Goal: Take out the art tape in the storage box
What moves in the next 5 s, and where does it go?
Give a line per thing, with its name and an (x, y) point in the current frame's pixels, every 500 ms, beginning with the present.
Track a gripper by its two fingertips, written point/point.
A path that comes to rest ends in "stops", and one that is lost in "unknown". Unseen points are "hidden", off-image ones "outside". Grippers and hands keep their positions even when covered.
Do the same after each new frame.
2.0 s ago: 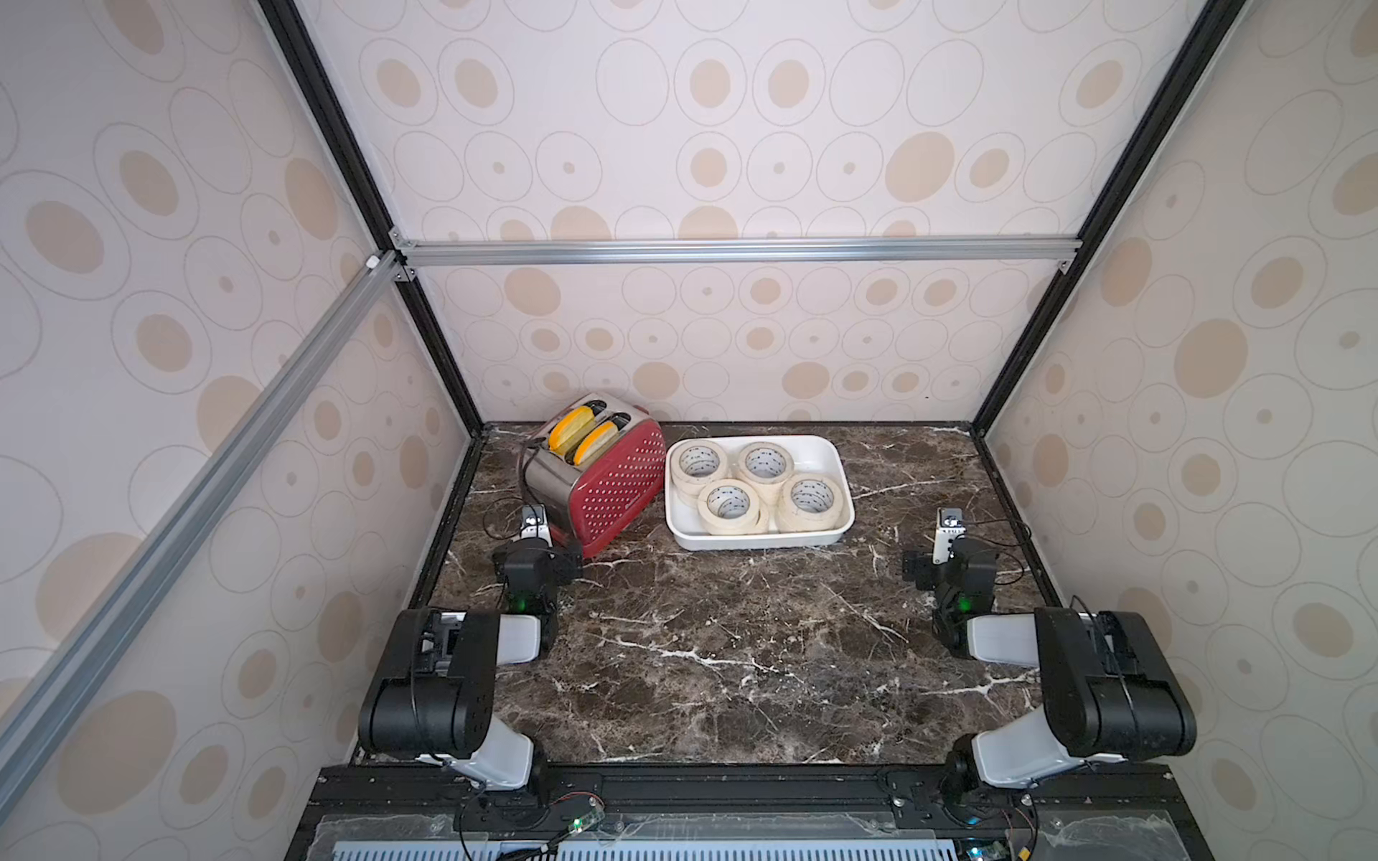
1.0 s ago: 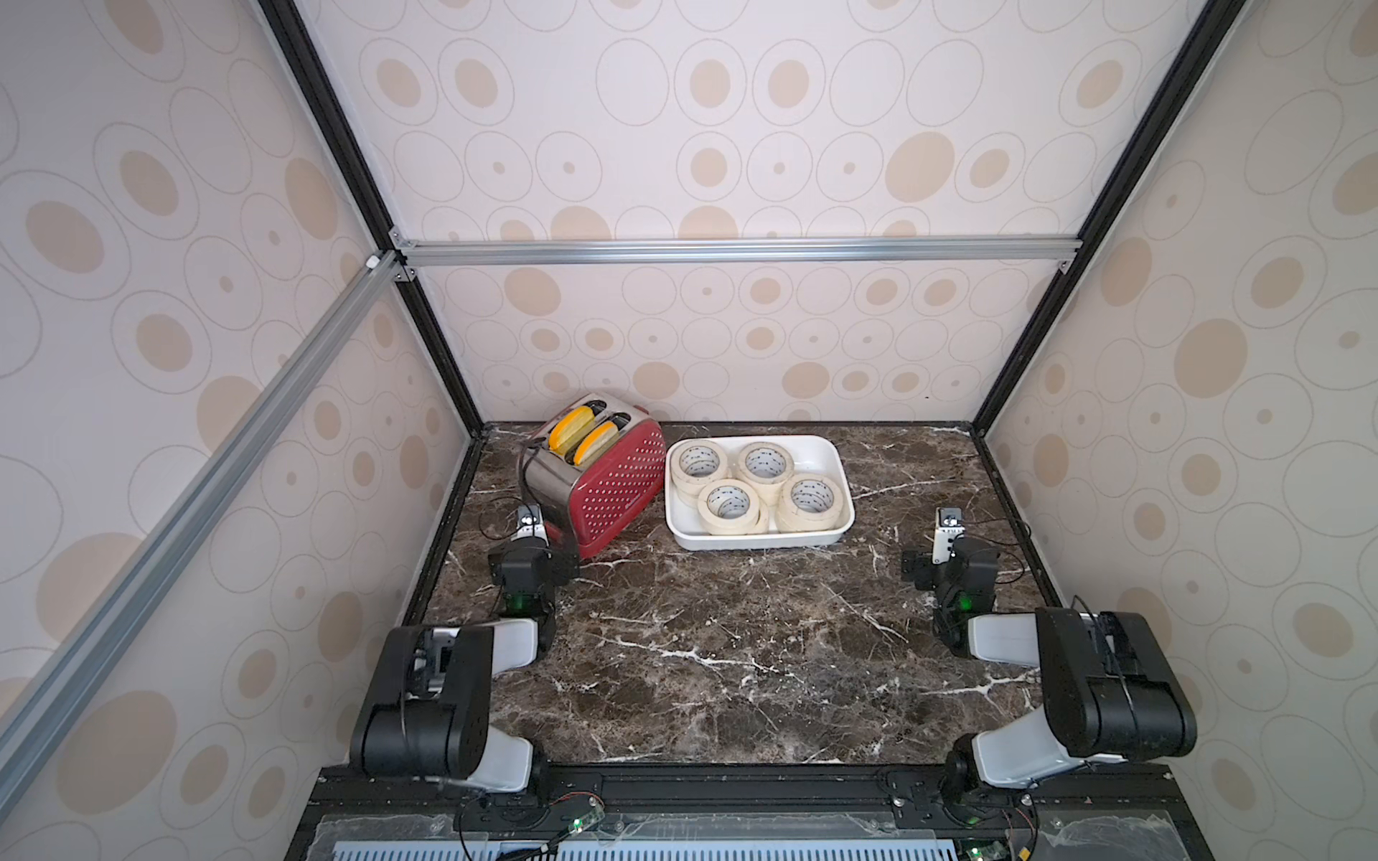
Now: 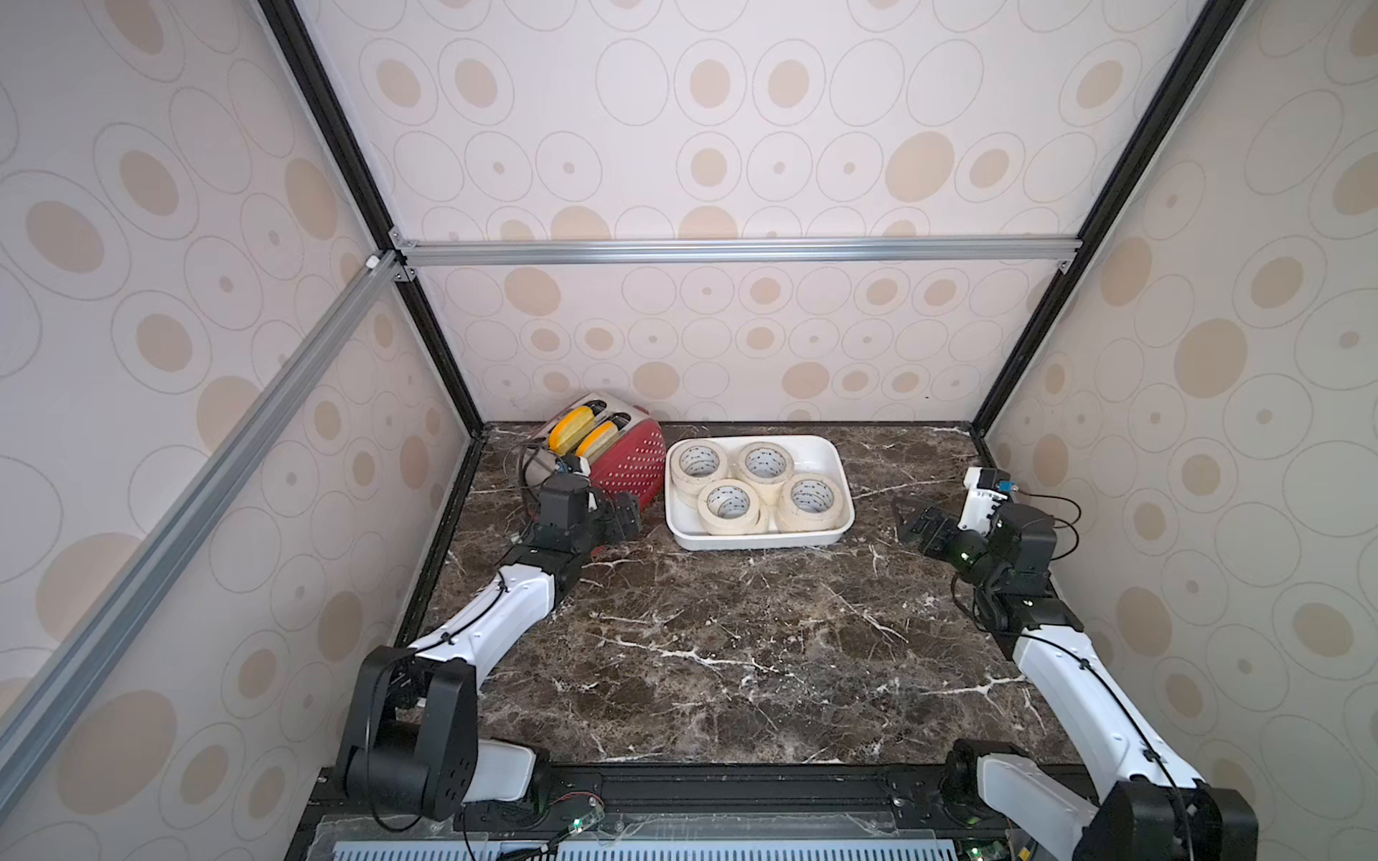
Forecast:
cream tape roll: (810, 499) (810, 499) (810, 499) (810, 499) (810, 499) (812, 516) (807, 527) stops
robot's left gripper: (590, 514)/(637, 501) (633, 523)/(676, 515) (644, 520)/(683, 514) (657, 523)/(683, 519) (673, 517)/(679, 516) (671, 525)/(675, 523) (665, 544)/(669, 542) (647, 543)/(674, 537) (671, 521)/(713, 524) (678, 524)/(709, 530) (691, 528)/(701, 530)
robot's right gripper: (895, 501)/(937, 515) (885, 515)/(914, 536) (873, 521)/(897, 536) (864, 522)/(883, 521) (864, 523)/(884, 519) (863, 524)/(884, 521) (861, 526)/(881, 525) (860, 530)/(885, 535) (859, 546)/(889, 554) stops

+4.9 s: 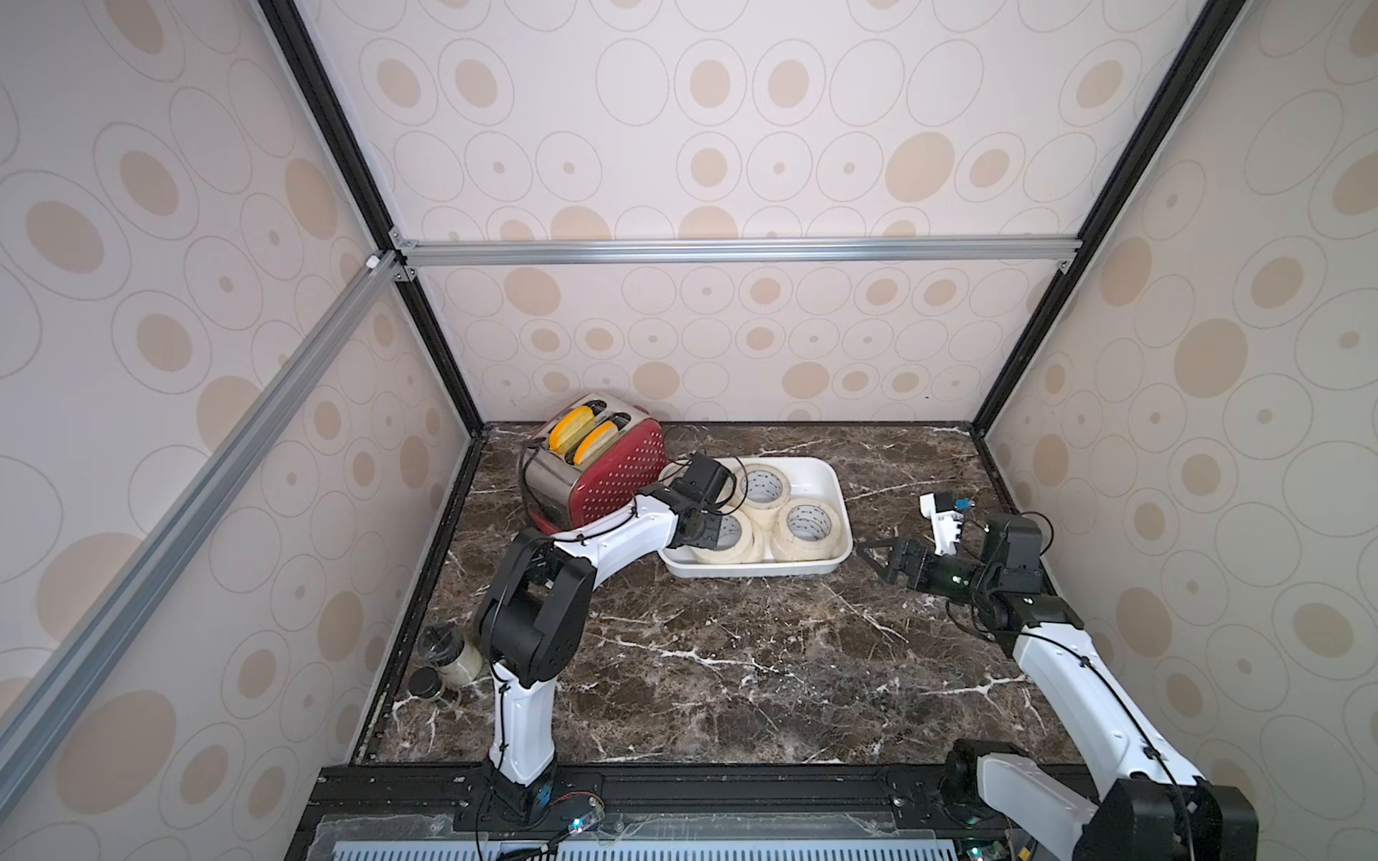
cream tape roll: (723, 532) (716, 528) (665, 555) (622, 598) (627, 609) stops
robot's left gripper: (691, 528)/(701, 530) (686, 522)/(696, 524) (624, 539)/(635, 539) (585, 595)/(596, 595) (594, 604)/(605, 603) (587, 596)/(620, 594) (618, 543)/(661, 541) (661, 527)/(702, 529) (673, 529)/(710, 533) (683, 533)/(715, 536) (692, 538)/(716, 541)

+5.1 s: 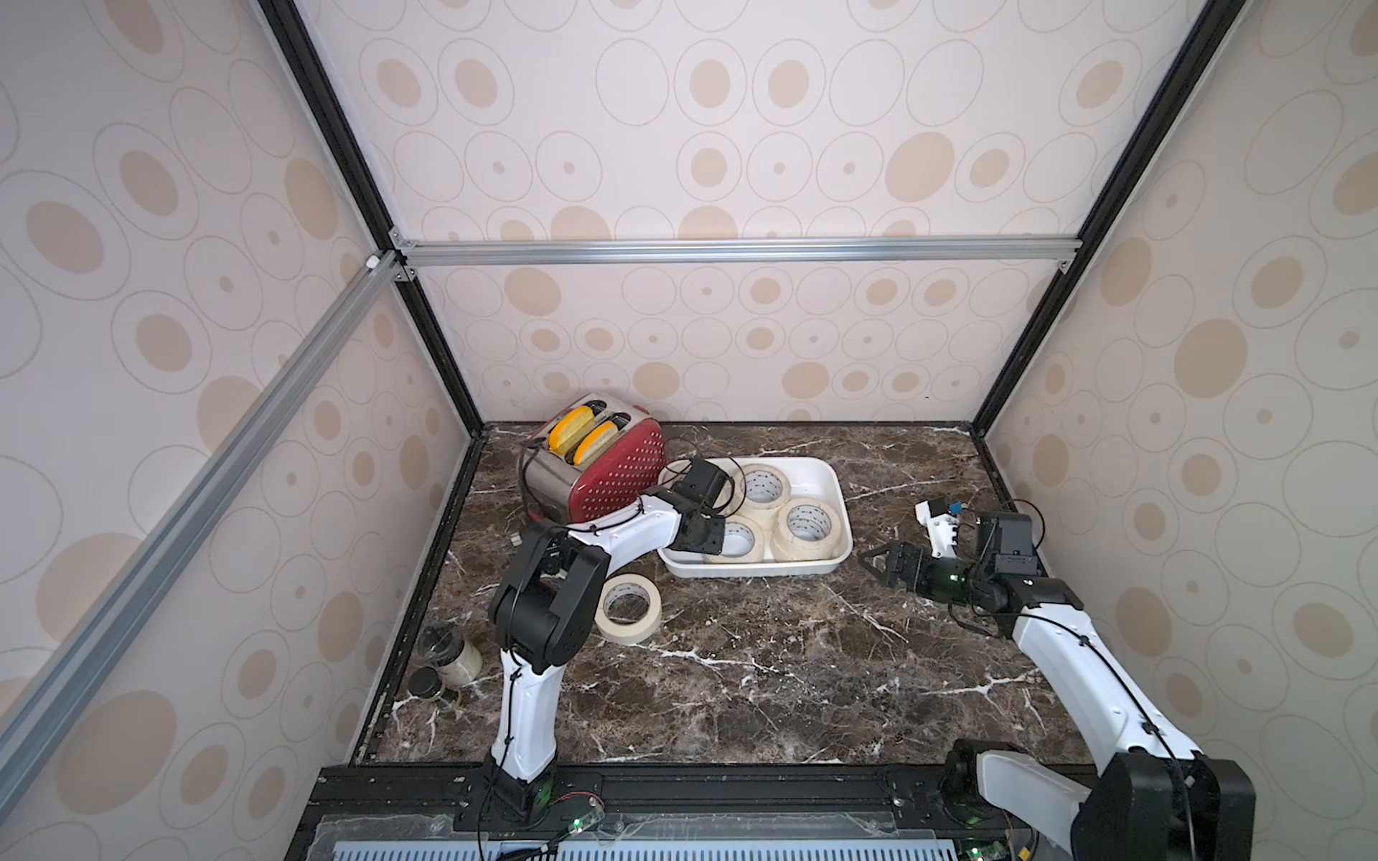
cream tape roll: (732, 540) (732, 539) (728, 532) (713, 527) (686, 580) (697, 607) stops
robot's left gripper: (694, 539)/(716, 541) (706, 539)/(716, 540) (701, 527)/(712, 528) (678, 515)/(690, 516) (649, 574)/(661, 575) (669, 600)/(680, 602) (664, 605)/(675, 607) (665, 594)/(675, 596) (661, 587)/(678, 590) (641, 565)/(683, 572) (607, 572)/(664, 581)
robot's right gripper: (861, 558)/(895, 571) (860, 560)/(895, 573) (860, 560)/(895, 573) (861, 563)/(896, 577) (861, 562)/(896, 574) (858, 564)/(894, 576) (858, 563)/(894, 576) (858, 562)/(894, 575) (858, 563)/(893, 575) (837, 557)/(875, 557) (812, 538)/(850, 526)

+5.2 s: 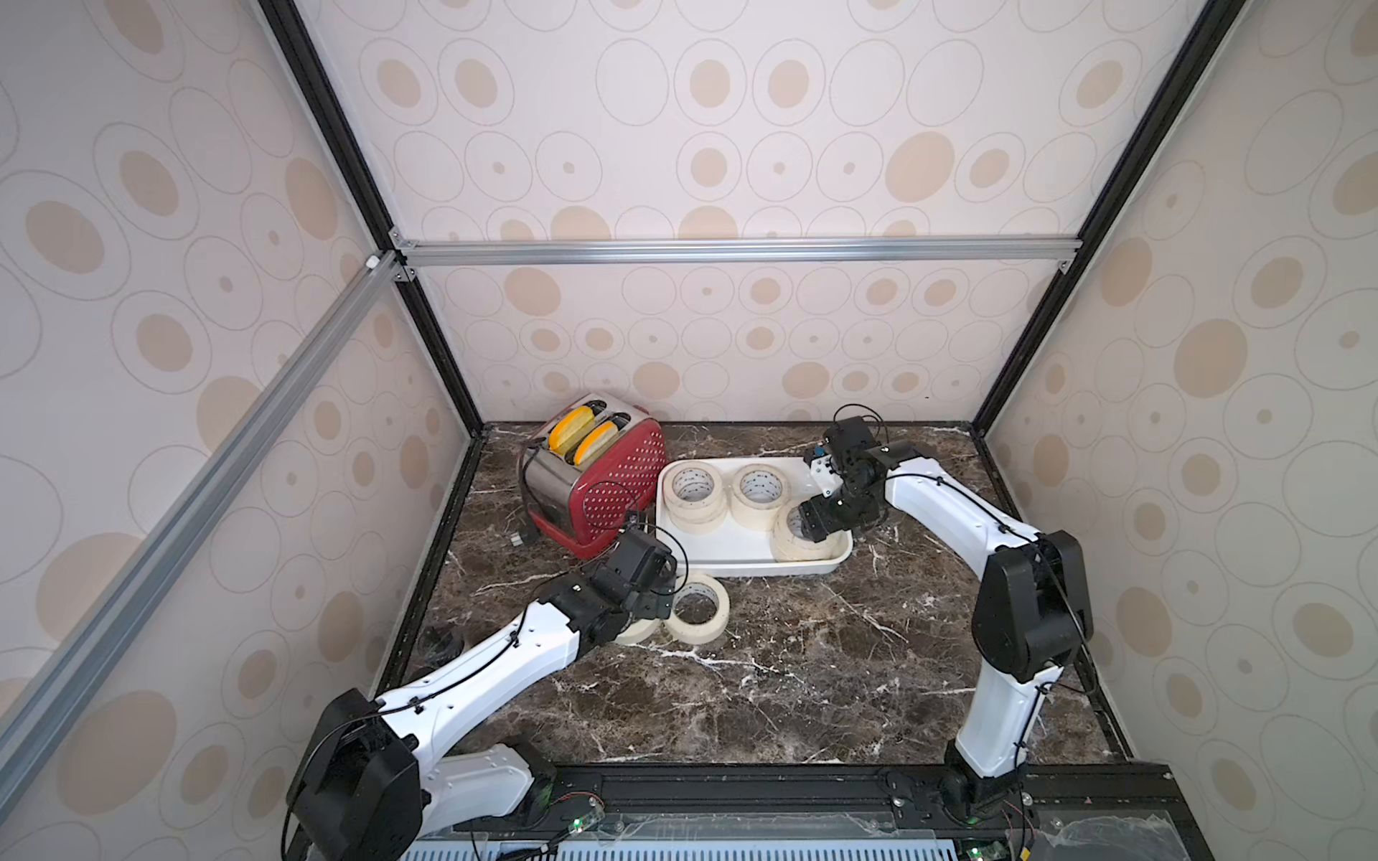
cream tape roll: (807, 527) (807, 527) (810, 525) (816, 518) (822, 511) (818, 529) (807, 564) (797, 599) (788, 612) (780, 609) (773, 607)
robot's right gripper: (803, 534)/(839, 520) (780, 533)/(811, 518) (775, 540)/(799, 529) (778, 540)/(790, 534) (788, 530)/(798, 525) (798, 547)/(808, 541) (786, 605)/(795, 598) (767, 626)/(776, 619) (758, 621)/(768, 613) (745, 621)/(757, 612) (745, 599)/(768, 578)

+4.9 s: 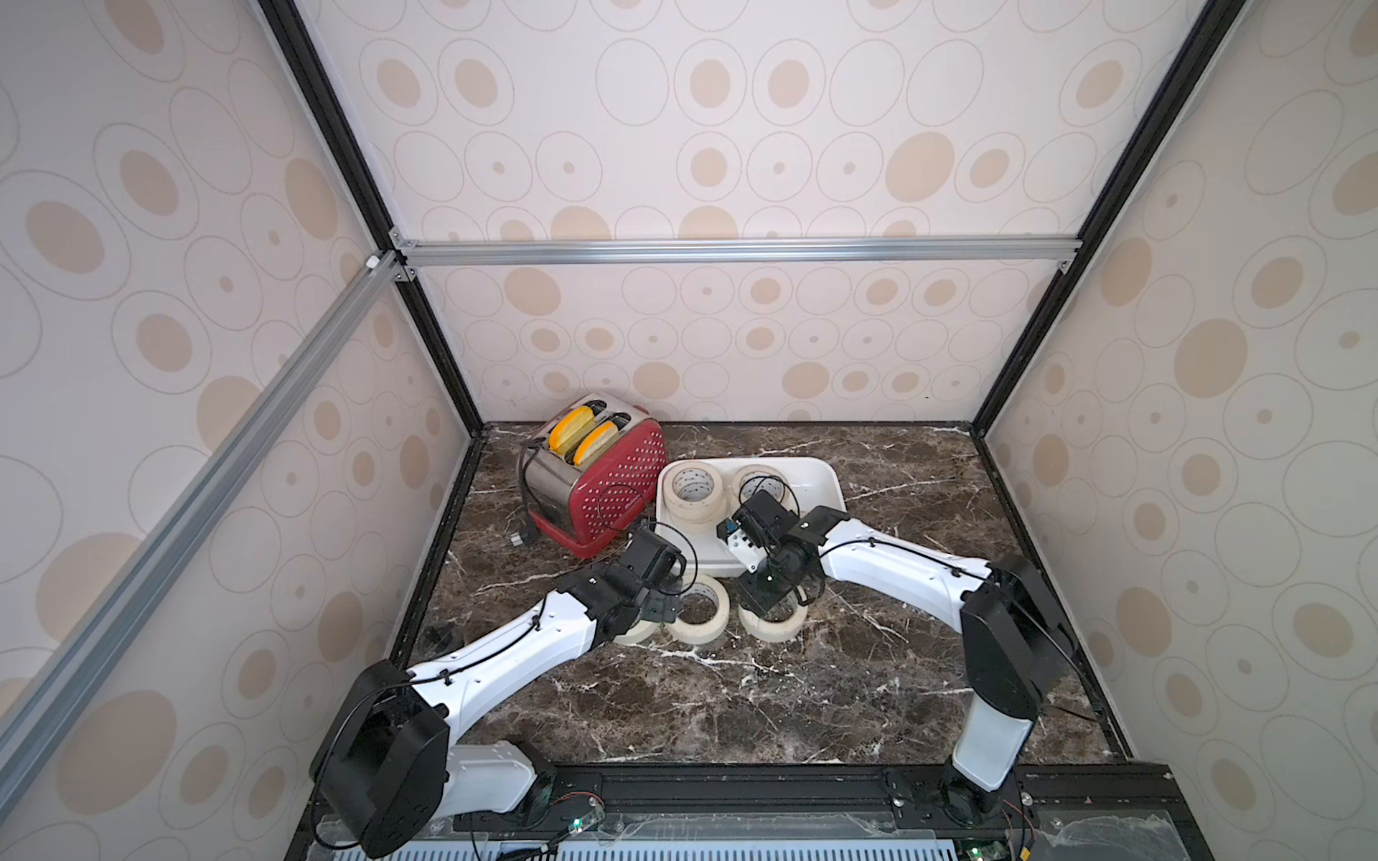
cream tape roll: (803, 538) (803, 538) (803, 538) (804, 538) (816, 532) (829, 527) (845, 536) (864, 579) (859, 600) (852, 607) (851, 607)
robot's right gripper: (742, 606)/(763, 587) (773, 545)/(806, 521) (777, 547)/(809, 528) (772, 552)/(793, 542) (776, 551)/(786, 546) (785, 539)/(795, 534) (818, 542)/(829, 536) (833, 587)/(845, 582) (825, 607)/(836, 602) (820, 614)/(831, 610) (817, 615)/(829, 610)

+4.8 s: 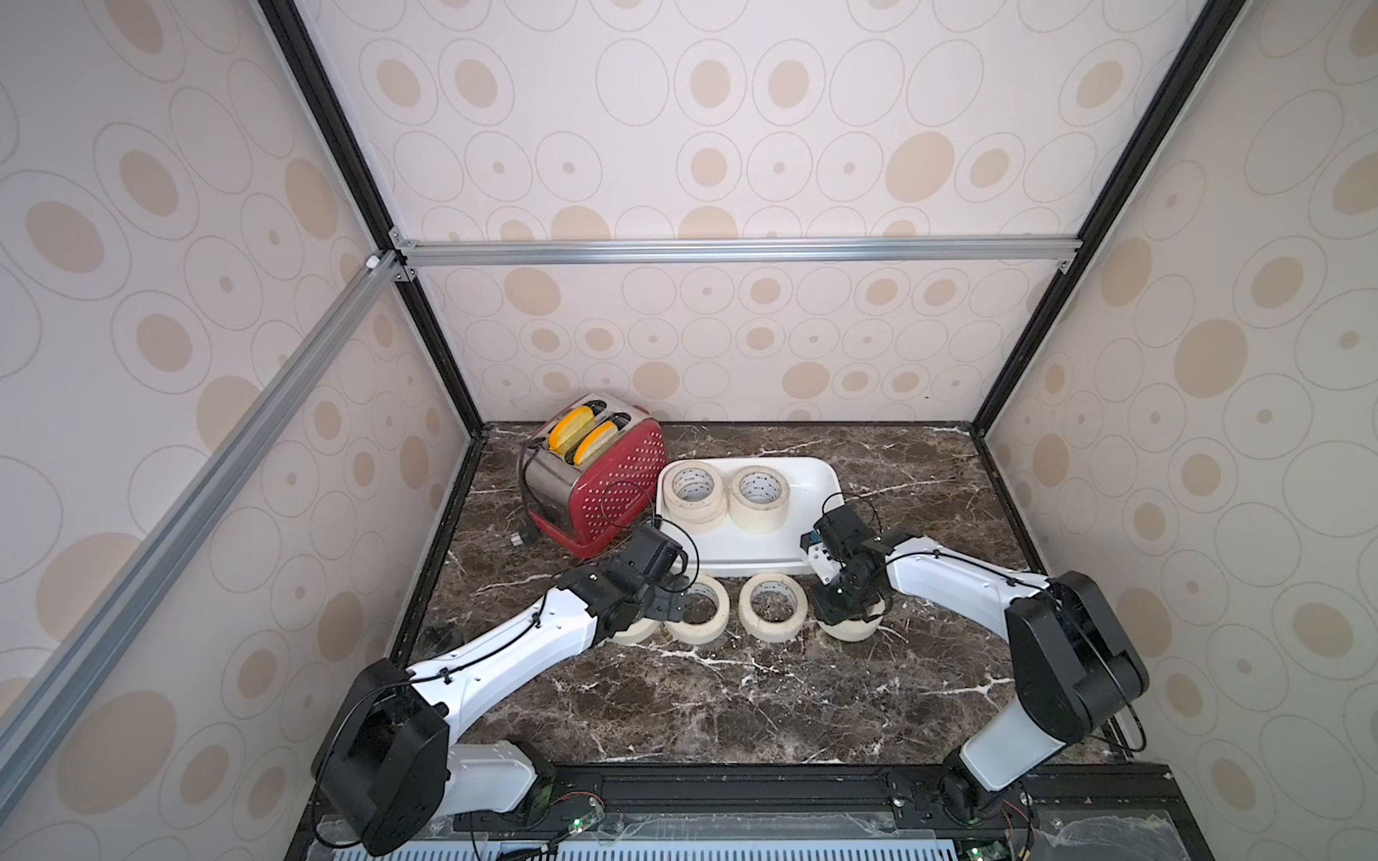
cream tape roll: (691, 489) (691, 489) (691, 489) (691, 489) (691, 489) (691, 489) (691, 489) (691, 489) (677, 493) (632, 549) (611, 628)
robot's left gripper: (621, 580)/(676, 591) (624, 572)/(679, 583) (635, 540)/(689, 552) (659, 496)/(709, 507) (681, 486)/(720, 500) (699, 493)/(723, 503) (708, 496)/(719, 501) (708, 500)/(717, 504) (695, 499)/(704, 502) (655, 540)/(666, 542) (633, 620)/(644, 622)
robot's right gripper: (818, 616)/(829, 611) (816, 614)/(835, 606) (825, 598)/(851, 585) (816, 606)/(856, 586) (805, 596)/(848, 576) (808, 590)/(852, 572) (806, 593)/(851, 576) (809, 593)/(855, 577) (812, 593)/(859, 576) (814, 585)/(862, 570) (815, 579)/(863, 564)

